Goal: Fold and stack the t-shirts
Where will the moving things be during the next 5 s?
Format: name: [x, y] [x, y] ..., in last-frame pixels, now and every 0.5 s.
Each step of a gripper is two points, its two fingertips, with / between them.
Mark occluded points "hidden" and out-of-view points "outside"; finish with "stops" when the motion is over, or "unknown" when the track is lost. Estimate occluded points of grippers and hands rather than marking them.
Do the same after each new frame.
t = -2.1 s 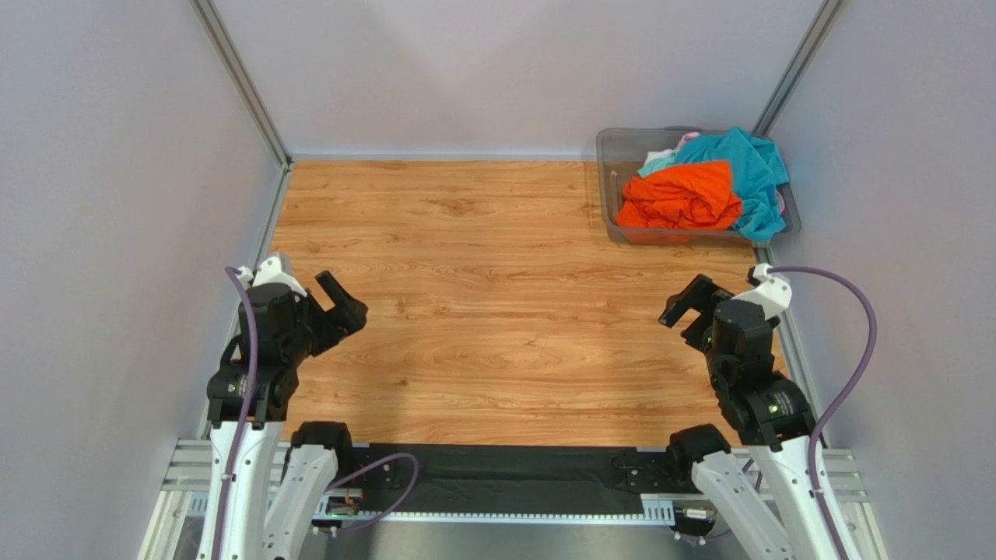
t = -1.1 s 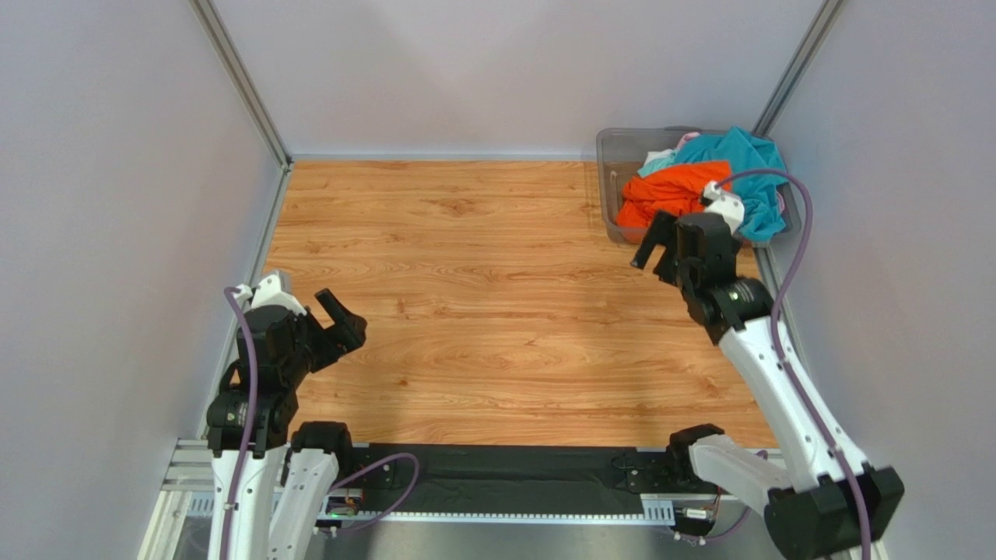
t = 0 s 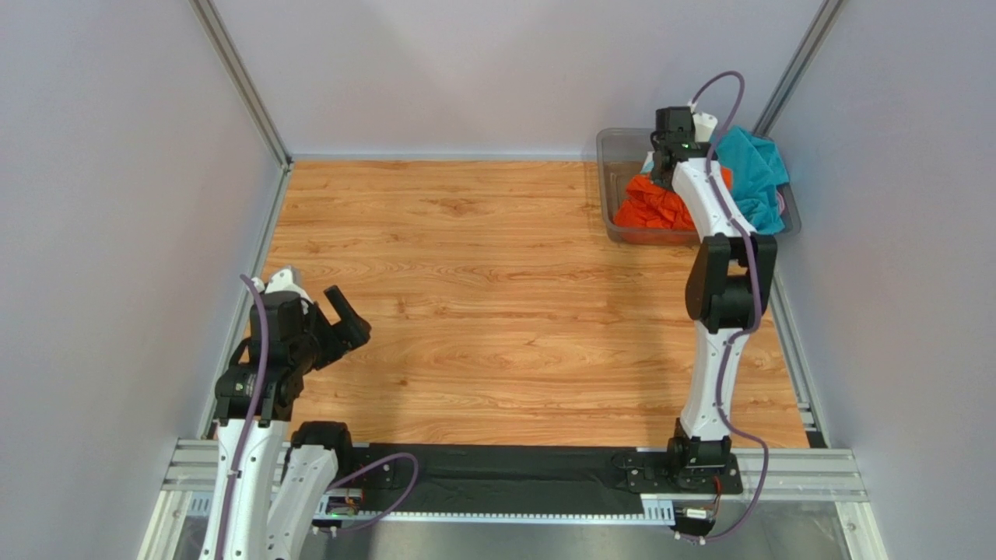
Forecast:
orange t-shirt: [675, 198] [620, 137] [503, 292] [525, 368] [526, 370] [526, 369] [528, 367] [512, 318] [549, 343] [513, 343] [517, 302]
robot's left gripper: [328, 347]/[368, 325] [326, 346]/[366, 324] [325, 346]/[364, 323] [361, 368]/[397, 346] [396, 376]/[430, 359] [433, 366]/[434, 366] [430, 355]/[430, 355] [414, 302]/[414, 302] [313, 297]/[313, 297] [379, 244]/[379, 244] [369, 301]/[407, 280]
robot's right gripper: [673, 185]/[673, 185] [627, 104]/[628, 104] [569, 212]/[573, 211] [615, 298]/[661, 312] [636, 310]/[682, 327] [621, 291]/[663, 307] [610, 286]/[632, 294] [628, 270]/[628, 270] [711, 289]/[711, 289] [620, 257]/[625, 258] [624, 284]/[668, 302]

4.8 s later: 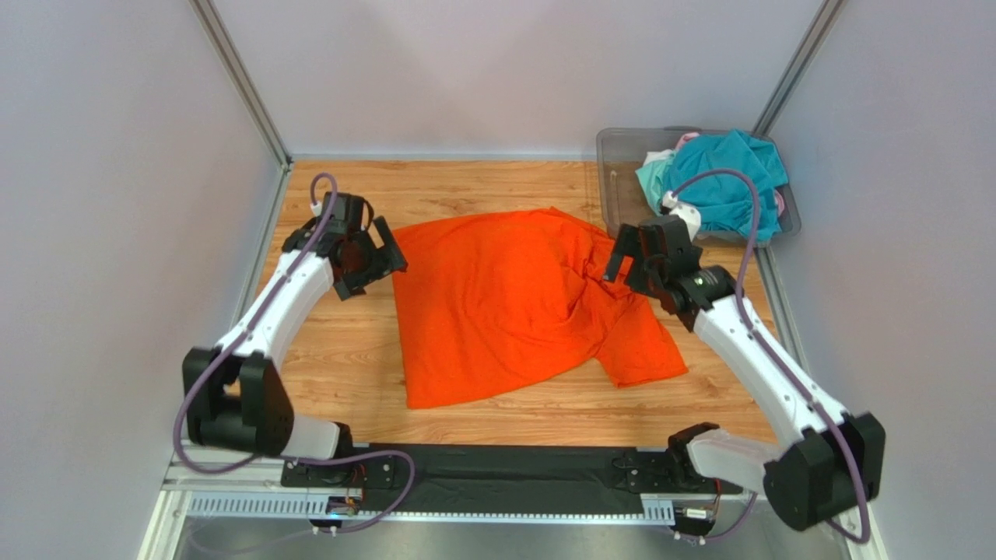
orange t-shirt: [518, 303] [514, 299] [514, 299] [514, 299] [514, 299] [513, 291] [510, 291] [510, 291] [509, 289] [502, 277] [518, 299]
robot's left gripper: [366, 290]/[404, 269] [398, 380]/[437, 366] [399, 400]/[422, 390] [399, 401]/[413, 395] [412, 392]/[412, 392] [391, 364]/[391, 364] [377, 358]/[377, 358] [376, 358]/[376, 358] [377, 357]/[377, 357] [374, 313]/[374, 313] [278, 254]/[278, 254]
robot's right gripper: [612, 269]/[658, 283] [627, 315]/[665, 338] [623, 324]/[659, 348] [622, 328]/[658, 351] [623, 328]/[660, 351] [627, 345]/[666, 368] [636, 363]/[673, 387] [631, 369]/[656, 384] [636, 368]/[638, 369] [648, 307]/[648, 307] [756, 227]/[756, 227]

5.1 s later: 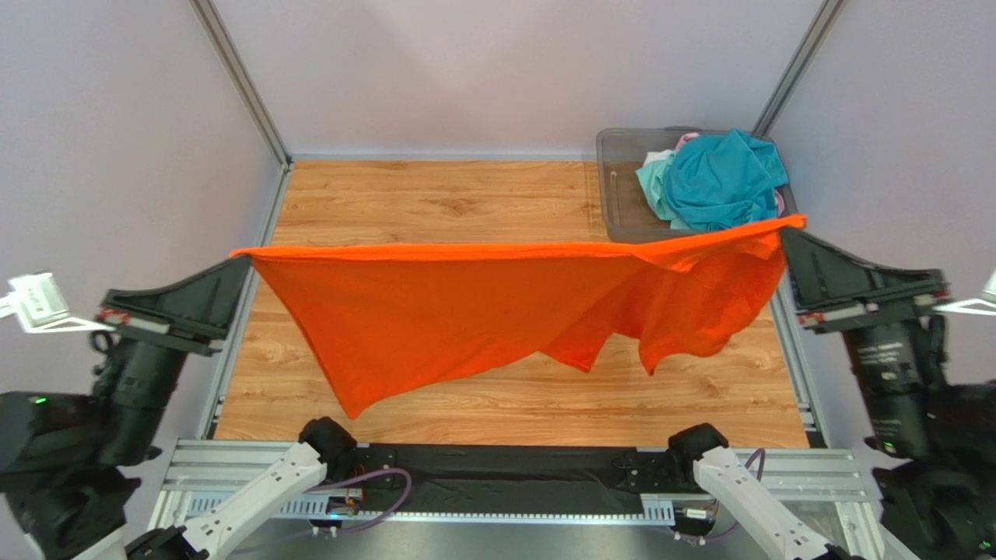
orange t-shirt: [521, 303] [521, 373] [515, 370] [511, 372] [508, 373] [507, 373] [507, 373] [507, 373] [501, 370] stops
robot's left gripper: [248, 250]/[248, 250] [157, 242]/[157, 242] [348, 201]/[348, 201] [395, 268]/[395, 268] [375, 258]/[375, 258] [349, 249]/[387, 232] [387, 300]/[422, 282] [387, 316]/[422, 298] [379, 316]/[413, 299] [376, 318]/[411, 299] [374, 325]/[410, 306]
robot's right gripper: [790, 222]/[790, 222] [890, 222]/[890, 222] [654, 177]/[654, 177] [593, 247]/[593, 247] [586, 229]/[587, 230] [566, 220]/[605, 233] [604, 295]/[645, 312] [593, 308]/[630, 325] [598, 302]/[634, 321] [614, 307]/[653, 326] [544, 273]/[583, 280]

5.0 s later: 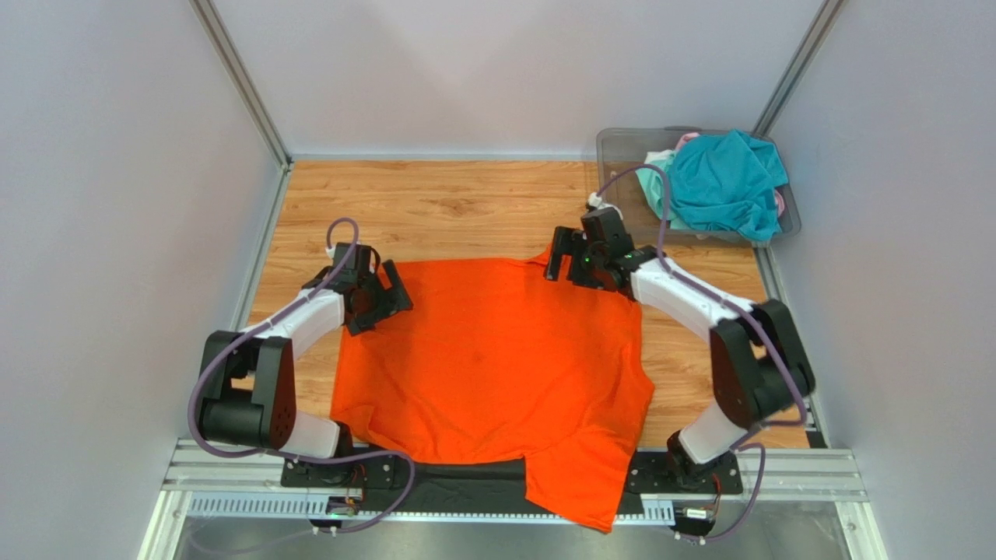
orange t-shirt: [498, 370] [498, 372] [497, 370] [496, 370] [497, 355] [498, 311] stops
robot's left gripper: [374, 325]/[410, 306] [374, 325]/[410, 307] [374, 325]/[410, 307] [374, 325]/[410, 307] [378, 305]/[412, 286] [379, 270]/[411, 250] [370, 281]/[407, 262] [376, 362]/[416, 345] [345, 394]/[386, 373] [327, 407]/[365, 379] [325, 400]/[359, 367]
robot's right gripper: [547, 272]/[587, 280] [506, 256]/[543, 261] [500, 228]/[538, 231] [534, 259]/[574, 261] [538, 257]/[577, 261] [534, 217]/[570, 221] [539, 234]/[580, 237] [544, 332]/[583, 336] [541, 325]/[580, 330] [548, 318]/[588, 323] [555, 316]/[595, 322]

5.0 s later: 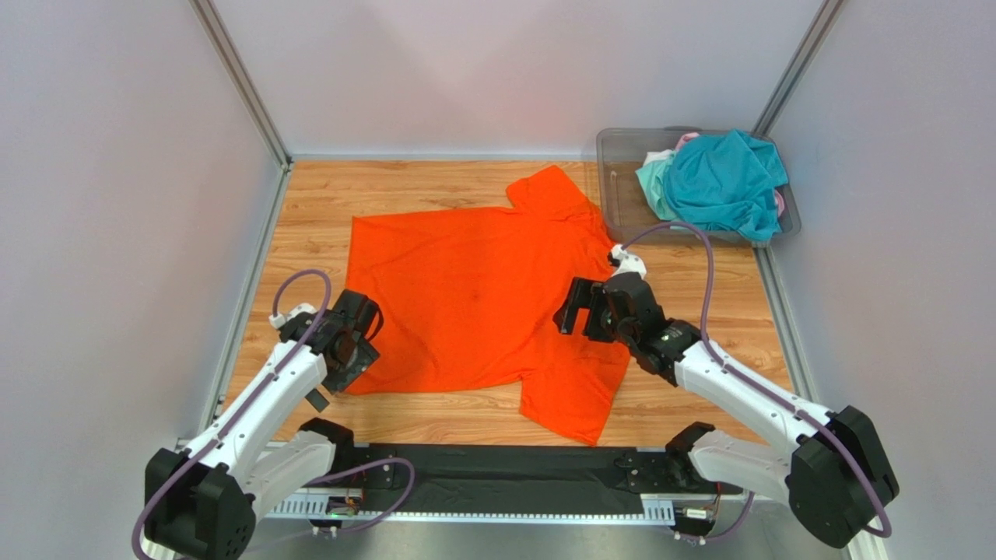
orange t-shirt: [496, 303] [496, 303] [496, 303] [496, 303] [496, 303] [496, 303] [495, 297] [492, 281] [490, 270] stops
robot's left gripper: [325, 400]/[359, 367] [330, 402]/[350, 382] [341, 394]/[347, 388] [346, 383]/[346, 383] [346, 370]/[346, 370] [346, 370]/[346, 370] [345, 362]/[345, 362] [342, 336]/[342, 336] [338, 306]/[338, 306] [344, 287]/[344, 287] [333, 300]/[366, 271]
robot's right gripper: [555, 316]/[595, 322] [562, 316]/[603, 323] [566, 320]/[607, 327] [563, 372]/[604, 374] [554, 430]/[594, 420] [569, 429]/[586, 424] [578, 391]/[578, 391] [588, 322]/[588, 322] [587, 284]/[587, 284] [578, 260]/[581, 259] [546, 272]/[587, 268]

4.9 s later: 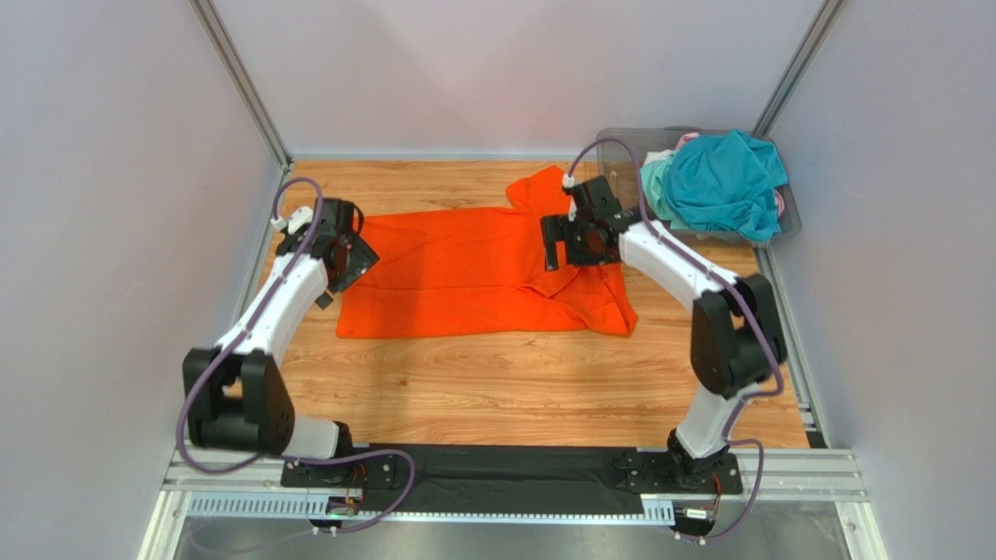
orange t-shirt: [490, 266] [490, 266] [490, 266] [490, 266] [490, 266] [490, 266] [490, 266] [490, 266] [483, 295] [475, 330] [476, 345]
robot's left gripper: [332, 297]/[365, 268] [352, 339]/[386, 313] [355, 341]/[390, 317] [354, 339]/[388, 314] [354, 339]/[388, 314] [355, 338]/[388, 313] [359, 330]/[393, 305] [374, 313]/[407, 290] [363, 344]/[396, 319] [347, 383]/[380, 354] [343, 389]/[376, 358]
robot's right gripper: [548, 267]/[588, 262] [523, 298]/[560, 294] [539, 286]/[557, 283] [550, 287]/[550, 287] [530, 260]/[530, 259] [509, 260]/[545, 242] [542, 287]/[585, 282] [550, 305]/[591, 304] [545, 335]/[585, 337] [538, 381]/[579, 387] [552, 383]/[597, 386]

